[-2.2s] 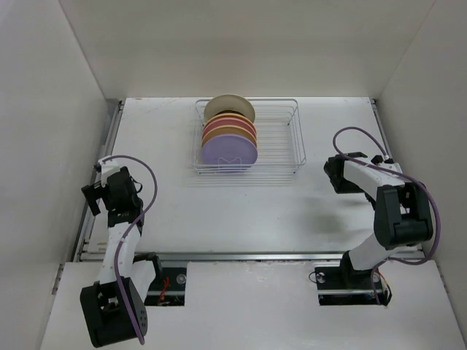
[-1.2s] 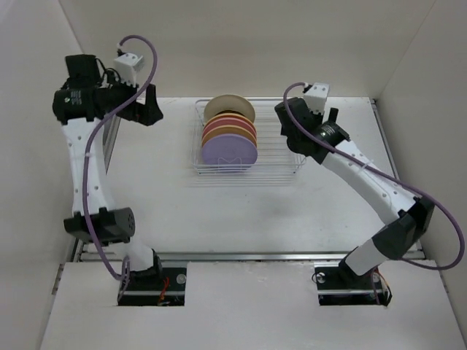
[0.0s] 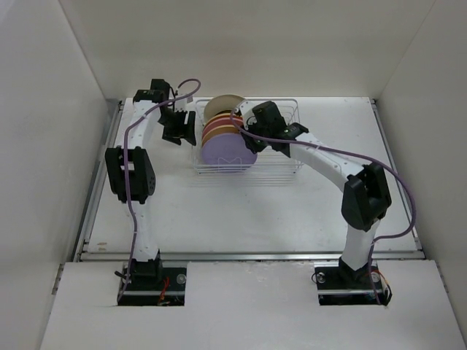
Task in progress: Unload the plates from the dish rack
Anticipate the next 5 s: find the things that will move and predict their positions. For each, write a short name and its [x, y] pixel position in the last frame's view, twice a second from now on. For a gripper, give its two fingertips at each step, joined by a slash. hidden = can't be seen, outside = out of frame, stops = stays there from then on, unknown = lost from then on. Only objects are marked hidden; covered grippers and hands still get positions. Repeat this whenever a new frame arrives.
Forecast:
purple plate: [230, 153] [232, 145] [234, 151] [234, 201] [236, 219] [236, 219] [236, 219] [236, 219] [236, 219] [236, 219] hidden
orange plate: [230, 144] [230, 144] [230, 144] [230, 144] [230, 144] [230, 143] [233, 134] [235, 126] [235, 157] [238, 210] [235, 217]
robot's left gripper: [183, 144]/[195, 144] [195, 145]/[196, 145] [191, 146]/[199, 144] [188, 126]/[199, 130] [202, 132]/[213, 141] [207, 140]/[211, 143] [208, 131]/[209, 133] [207, 120]/[209, 121] [211, 140]/[213, 142] [221, 186]/[222, 192] [218, 179]/[222, 188]
robot's right gripper: [246, 146]/[250, 143] [255, 138]/[256, 137] [262, 126]/[263, 126] [258, 202]/[259, 201] [257, 212]/[265, 207] [259, 170]/[272, 163] [262, 162]/[277, 157] [263, 162]/[278, 156] [281, 146]/[298, 145] [286, 143]/[303, 143] [284, 135]/[306, 135]

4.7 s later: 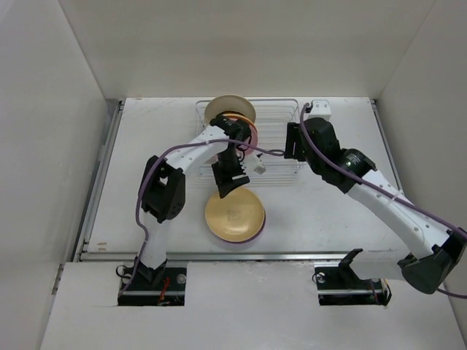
pink plate: [230, 139] [230, 139] [230, 139] [228, 138] [227, 135] [231, 156] [235, 195] [237, 216] [237, 219] stops
robot's left gripper: [220, 186]/[223, 198] [202, 164]/[208, 169] [190, 150]/[198, 152] [196, 157]/[199, 157] [196, 157]/[198, 157] [196, 157]/[199, 157] [196, 157]/[199, 157] [196, 157]/[199, 157] [195, 138]/[205, 142] [207, 126]/[211, 129] [204, 124]/[205, 126]
robot's right gripper: [287, 143]/[307, 143] [269, 123]/[290, 121] [240, 125]/[249, 121] [242, 123]/[245, 121] [247, 122]/[249, 121] [259, 99]/[259, 99] [254, 144]/[272, 139] [258, 163]/[274, 158] [260, 168]/[278, 161] [267, 165]/[287, 159] [268, 165]/[289, 160]

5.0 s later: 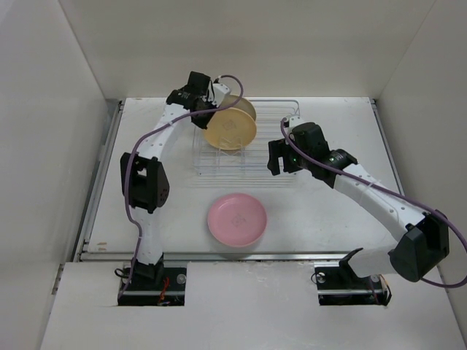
orange plate: [230, 128] [230, 122] [235, 153] [240, 209] [238, 216] stops
robot's left gripper: [204, 123]/[205, 125] [200, 109]/[202, 110] [212, 134]/[213, 135] [224, 182]/[226, 190] [210, 177]/[215, 184] [177, 159]/[186, 162] [174, 161]/[184, 163] [173, 160]/[183, 162] [178, 137]/[190, 138] [192, 150]/[200, 150] [197, 151]/[200, 151]
robot's right gripper: [268, 165]/[289, 160] [269, 165]/[289, 160] [284, 152]/[306, 152] [288, 150]/[311, 150] [275, 167]/[296, 162] [237, 231]/[248, 213] [229, 229]/[242, 212] [228, 219]/[242, 202] [234, 115]/[246, 108] [236, 123]/[244, 118] [240, 126]/[241, 125]

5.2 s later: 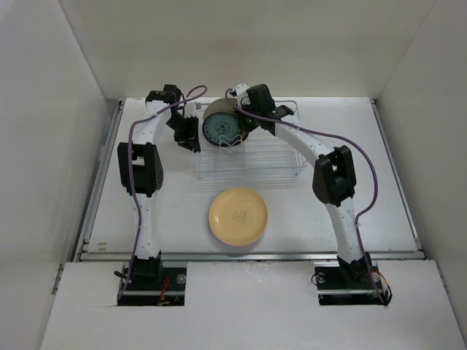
small teal patterned plate: [223, 129] [229, 116] [235, 130] [222, 161] [189, 189] [171, 206] [172, 207] stops
small yellow patterned plate: [231, 129] [231, 129] hidden [231, 129] [231, 129] [231, 129] [231, 129] [231, 129] [232, 128] [235, 125] [233, 116]
robot's left gripper: [198, 151]/[201, 151] [198, 151]/[200, 151] [197, 151]/[200, 151] [190, 147]/[205, 145] [148, 114]/[173, 110] [151, 116]/[175, 112] [160, 112]/[182, 110] [212, 117]/[224, 124] [211, 116]/[224, 125] [219, 122]/[221, 123] [218, 109]/[219, 110]
robot's right gripper: [240, 126]/[240, 126] [249, 107]/[249, 107] [255, 127]/[255, 127] [264, 155]/[264, 155] [196, 193]/[196, 193] [191, 200]/[191, 200] [187, 195]/[196, 188] [262, 117]/[280, 116] [305, 134]/[323, 137] [298, 140]/[308, 141] [297, 144]/[306, 145]

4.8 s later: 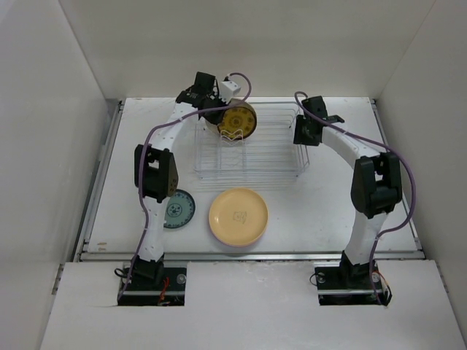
small yellow patterned plate: [236, 122] [226, 106] [186, 159] [168, 197] [170, 211] stops
cream plate: [230, 118] [230, 118] [230, 118] [230, 118] [230, 118] [227, 110] [229, 94] [232, 170] [237, 211] [239, 217] [239, 217]
robot's left gripper: [220, 119]/[222, 120] [208, 104]/[210, 105] [157, 155]/[158, 156] [152, 189]/[152, 190] [154, 184]/[160, 191] [165, 168]/[173, 174] [168, 164]/[177, 169] [164, 136]/[174, 140] [165, 123]/[176, 125] [177, 122]/[189, 127] [208, 97]/[221, 107]
robot's right gripper: [297, 143]/[306, 144] [297, 145]/[308, 146] [292, 117]/[312, 117] [264, 111]/[282, 108] [244, 112]/[256, 109] [253, 110]/[253, 110] [256, 94]/[256, 94] [257, 153]/[257, 153] [260, 200]/[268, 196] [260, 185]/[273, 178] [261, 147]/[278, 141]

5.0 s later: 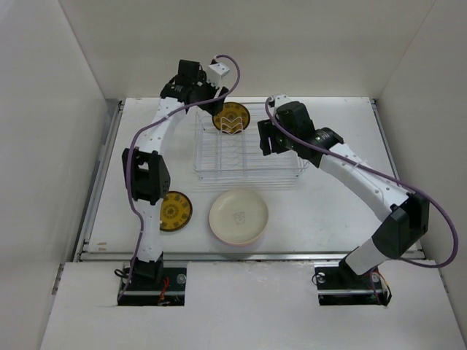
small yellow patterned plate: [231, 118] [231, 118] [232, 114] [226, 105] [218, 93] [161, 146] [164, 189] [169, 205] [170, 210] stops
robot's left gripper: [209, 98]/[222, 108] [218, 95]/[228, 104] [224, 102]/[227, 106] [223, 101]/[224, 103] [207, 86]/[209, 87] [134, 122]/[136, 124] [162, 181]/[162, 182] [162, 185]/[167, 193] [162, 179]/[169, 188] [157, 167]/[169, 176] [82, 146]/[113, 137]
robot's right gripper: [261, 145]/[278, 140] [257, 145]/[273, 140] [257, 147]/[273, 142] [255, 148]/[271, 143] [257, 145]/[274, 142] [269, 141]/[287, 141] [290, 126]/[308, 131] [302, 138]/[319, 143] [302, 145]/[306, 146] [300, 133]/[323, 137] [352, 93]/[380, 108]

